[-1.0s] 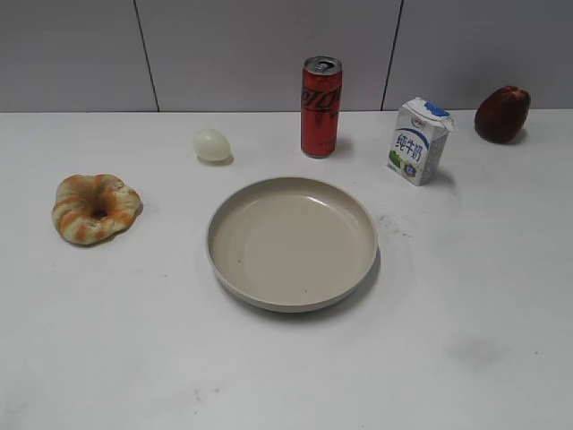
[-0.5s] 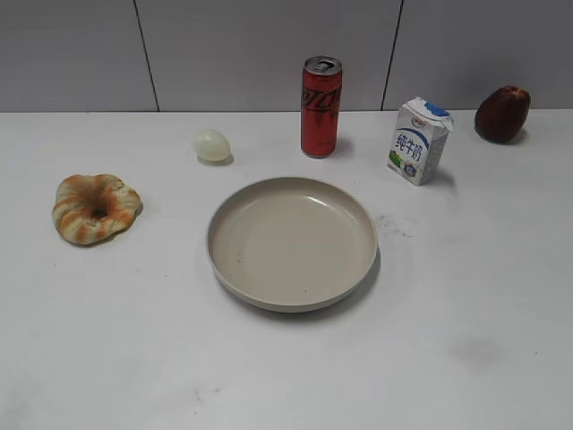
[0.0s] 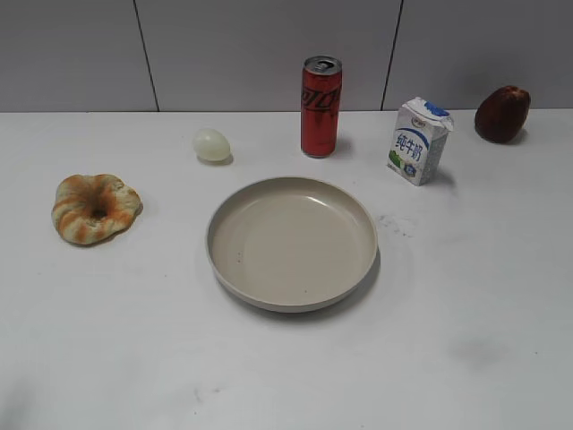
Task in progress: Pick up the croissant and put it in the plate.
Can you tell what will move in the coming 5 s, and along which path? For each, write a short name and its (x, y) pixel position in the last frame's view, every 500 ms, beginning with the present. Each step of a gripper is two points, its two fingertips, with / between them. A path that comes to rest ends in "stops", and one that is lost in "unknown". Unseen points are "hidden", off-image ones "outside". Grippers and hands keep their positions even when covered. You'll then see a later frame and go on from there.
ring-shaped croissant: (96, 209) (96, 209) (96, 209) (95, 209) (101, 203) (154, 173) (218, 204) (281, 234) (304, 245) stops
robot's left gripper: outside outside/(28, 200) (57, 201)/(97, 218) (82, 209)/(117, 225) (94, 226)/(106, 231) (201, 190)/(212, 199) (301, 230)/(322, 256) (275, 194)/(308, 229) (96, 96)/(141, 113) outside/(4, 133) outside

